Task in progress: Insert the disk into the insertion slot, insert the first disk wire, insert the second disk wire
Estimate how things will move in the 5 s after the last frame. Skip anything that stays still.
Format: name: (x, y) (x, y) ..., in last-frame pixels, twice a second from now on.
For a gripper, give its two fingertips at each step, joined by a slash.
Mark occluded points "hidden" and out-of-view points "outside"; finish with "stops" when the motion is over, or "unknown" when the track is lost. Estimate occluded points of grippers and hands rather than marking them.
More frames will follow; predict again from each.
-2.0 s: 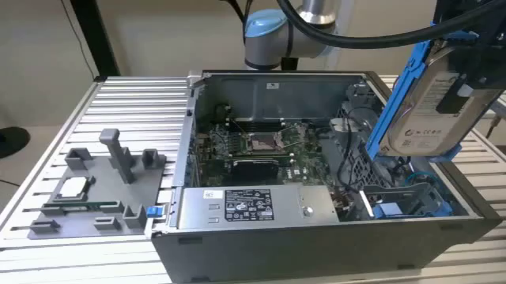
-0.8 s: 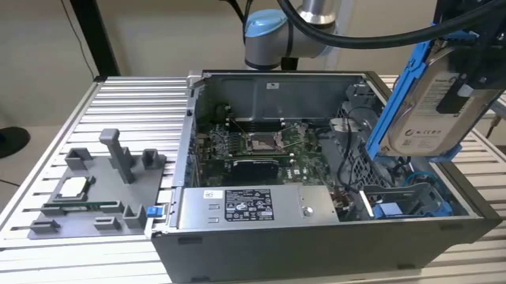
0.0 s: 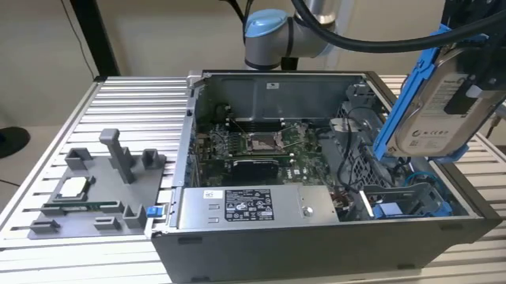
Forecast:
hard disk in blue caddy: (451, 99) (456, 101) (460, 102) (461, 103) (462, 104) (461, 105) (459, 108) (456, 112) (454, 116) (452, 120) (449, 124)
gripper: (445, 104)/(445, 104) (451, 105)/(451, 105) (455, 107)/(455, 107) (457, 108)/(457, 108) (456, 108)/(456, 108) (456, 109)/(456, 109) (454, 111)/(454, 111) (452, 115)/(452, 115) (449, 119)/(449, 119) (447, 123)/(447, 123) (446, 126)/(446, 126)

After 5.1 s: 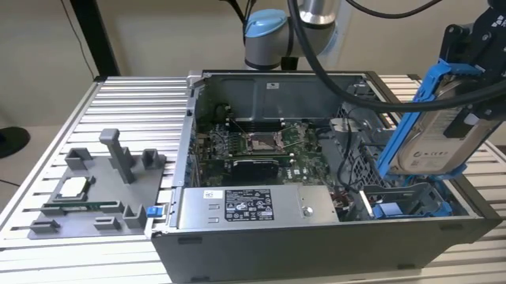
hard disk in blue caddy: (449, 125) (447, 127) (446, 131) (444, 135) (440, 140) (437, 145) (434, 150) (431, 156) (428, 161) (425, 166) (423, 170)
gripper: (446, 127)/(446, 127) (444, 130)/(444, 130) (443, 133)/(443, 133) (440, 137)/(440, 137) (438, 141)/(438, 141) (436, 147)/(436, 147) (433, 152)/(433, 152) (430, 157)/(430, 157) (428, 161)/(428, 161) (425, 166)/(425, 166) (424, 168)/(424, 168)

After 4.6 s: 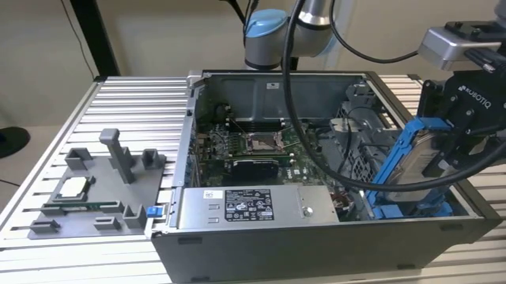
hard disk in blue caddy: (425, 167) (423, 171) (420, 174) (417, 178) (414, 182) (414, 182) (417, 178) (420, 174) (421, 172) stops
gripper: (425, 167)/(425, 167) (423, 169)/(423, 169) (420, 173)/(420, 173) (417, 177)/(417, 177) (414, 180)/(414, 180) (411, 184)/(411, 184) (411, 184)/(411, 184) (417, 175)/(417, 175) (421, 170)/(421, 170) stops

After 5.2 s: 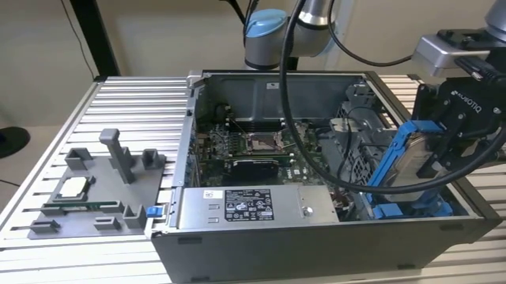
hard disk in blue caddy: (419, 169) (417, 172) (404, 192) (385, 223) stops
gripper: (419, 168)/(419, 168) (418, 169)/(418, 169) (417, 171)/(417, 171) (407, 140)/(444, 187) (410, 132)/(448, 180) (401, 130)/(437, 176) (395, 126)/(429, 171) (394, 126)/(428, 171) (392, 125)/(425, 170) (389, 122)/(419, 166) (389, 122)/(418, 166)

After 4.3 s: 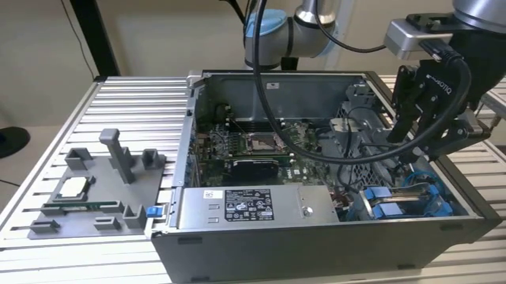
gripper: (390, 124)/(421, 168) (388, 121)/(418, 166) (390, 123)/(419, 167) (391, 123)/(420, 167) (391, 123)/(419, 167) (391, 123)/(419, 167) (390, 123)/(417, 168) (389, 123)/(415, 168) (388, 122)/(413, 167) (395, 149)/(395, 149) (395, 149)/(395, 149)

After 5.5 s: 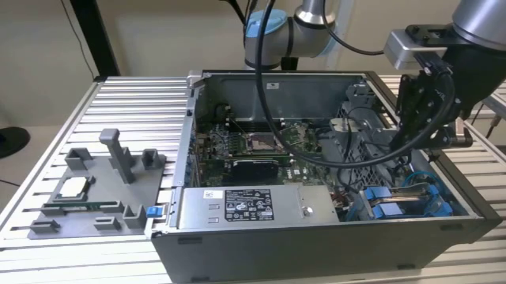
gripper: (398, 150)/(398, 150) (405, 150)/(405, 150) (410, 151)/(410, 151) (411, 152)/(411, 152) (414, 154)/(414, 154) (418, 158)/(418, 158) stops

